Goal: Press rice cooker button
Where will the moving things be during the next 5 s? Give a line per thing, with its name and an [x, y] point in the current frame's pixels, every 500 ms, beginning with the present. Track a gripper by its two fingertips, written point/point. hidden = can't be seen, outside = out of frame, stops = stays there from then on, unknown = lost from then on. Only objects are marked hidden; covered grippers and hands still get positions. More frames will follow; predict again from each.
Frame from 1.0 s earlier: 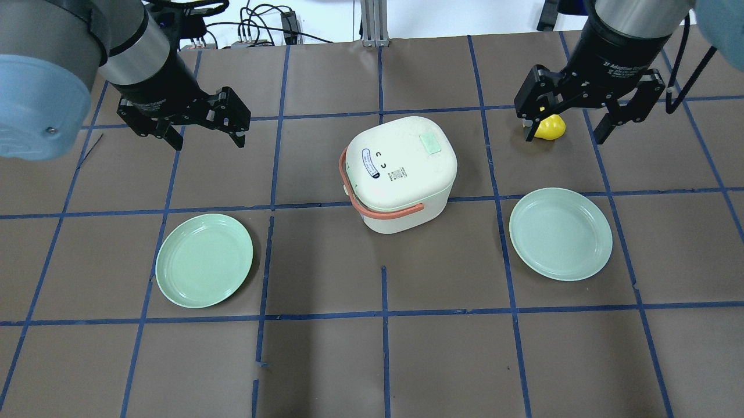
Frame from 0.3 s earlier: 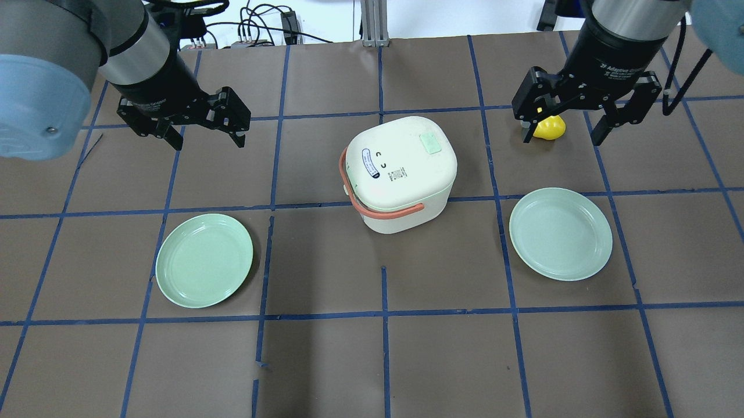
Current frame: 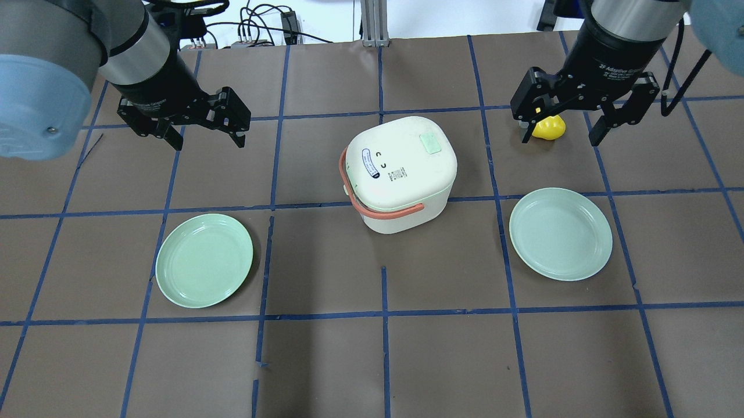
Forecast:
robot's right gripper: [526, 137]/[590, 140] [494, 121]/[555, 123] [462, 134]/[483, 135] [453, 133]/[454, 133] [444, 134]/[445, 134] [436, 132]/[437, 132] [434, 134]/[436, 134] [433, 135]/[435, 136] [429, 137]/[431, 137] [431, 121]/[436, 121] [437, 64]/[477, 66]

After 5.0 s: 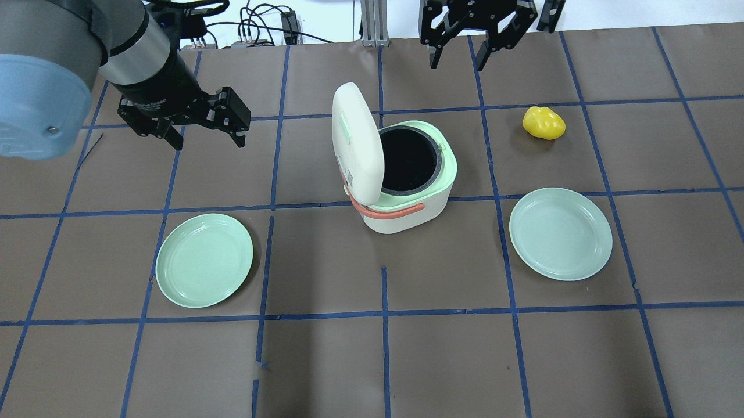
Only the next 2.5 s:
robot's right gripper: [436, 66]/[473, 69] [459, 56]/[523, 54] [504, 86]/[569, 83] [530, 113]/[596, 111] [533, 123]/[598, 122] [534, 124]/[599, 123]

